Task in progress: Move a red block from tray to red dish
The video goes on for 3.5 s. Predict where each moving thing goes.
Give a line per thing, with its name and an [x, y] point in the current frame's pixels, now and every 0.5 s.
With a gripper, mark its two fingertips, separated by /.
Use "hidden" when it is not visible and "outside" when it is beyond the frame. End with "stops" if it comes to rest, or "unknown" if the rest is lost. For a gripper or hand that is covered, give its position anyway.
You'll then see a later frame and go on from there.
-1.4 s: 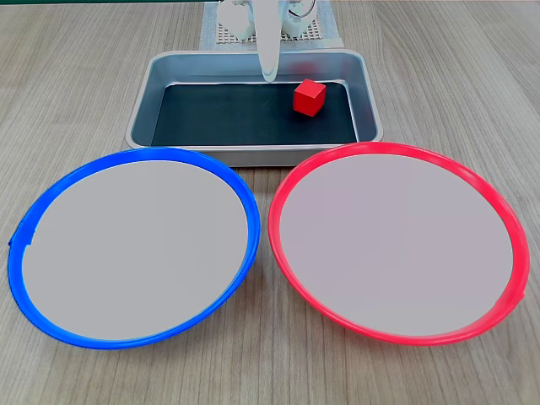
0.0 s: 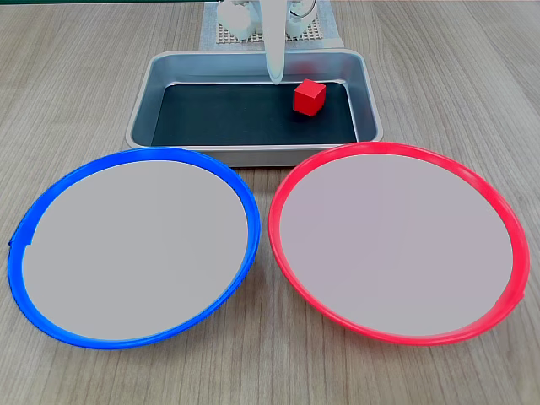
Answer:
red block: [309, 98] [309, 98] [314, 92] [341, 63] [382, 97] [409, 218] [413, 262] [408, 260]
white robot gripper: [277, 84]/[277, 79] [283, 84]/[306, 88] [296, 84]/[333, 93] [323, 60]/[360, 71] [354, 88]/[393, 101] [348, 169]/[388, 181] [300, 135]/[317, 140] [271, 85]/[271, 82]

